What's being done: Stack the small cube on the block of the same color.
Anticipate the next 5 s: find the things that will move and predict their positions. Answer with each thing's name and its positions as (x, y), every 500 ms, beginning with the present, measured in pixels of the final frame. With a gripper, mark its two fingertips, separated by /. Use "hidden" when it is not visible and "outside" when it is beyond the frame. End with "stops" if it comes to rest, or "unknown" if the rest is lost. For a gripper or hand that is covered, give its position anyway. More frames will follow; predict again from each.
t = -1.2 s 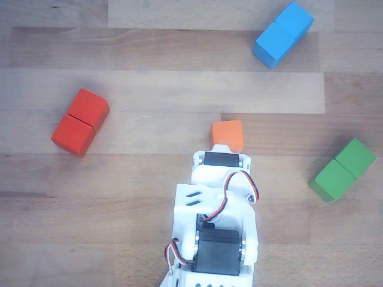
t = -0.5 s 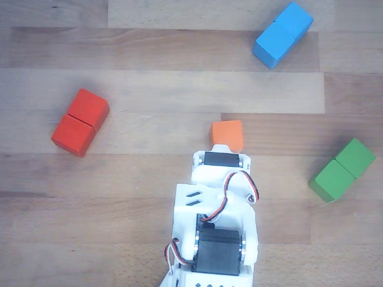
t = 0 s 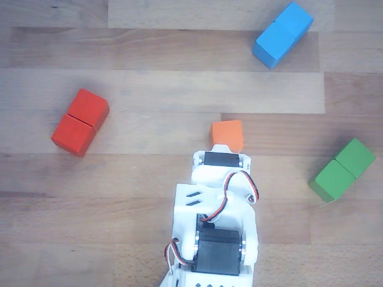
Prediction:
white robot gripper: (221, 147)/(220, 155) (222, 135)/(221, 144) (227, 100)/(226, 109) (228, 109)/(227, 117) (243, 139)/(242, 146) (244, 145)/(242, 152) (225, 141)/(225, 149) (251, 142)/(249, 149) (242, 140)/(241, 148) (236, 138)/(235, 146) (223, 121)/(223, 129)

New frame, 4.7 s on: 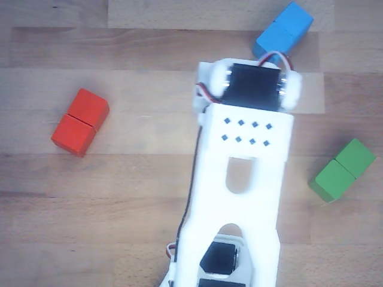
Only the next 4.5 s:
white robot gripper: (235, 138)/(234, 145) (215, 109)/(215, 118) (220, 133)/(220, 141) (221, 132)/(220, 140) (221, 127)/(220, 136) (220, 131)/(220, 140) (223, 138)/(222, 147) (226, 145)/(225, 153) (228, 150)/(227, 158) (228, 150)/(226, 158)

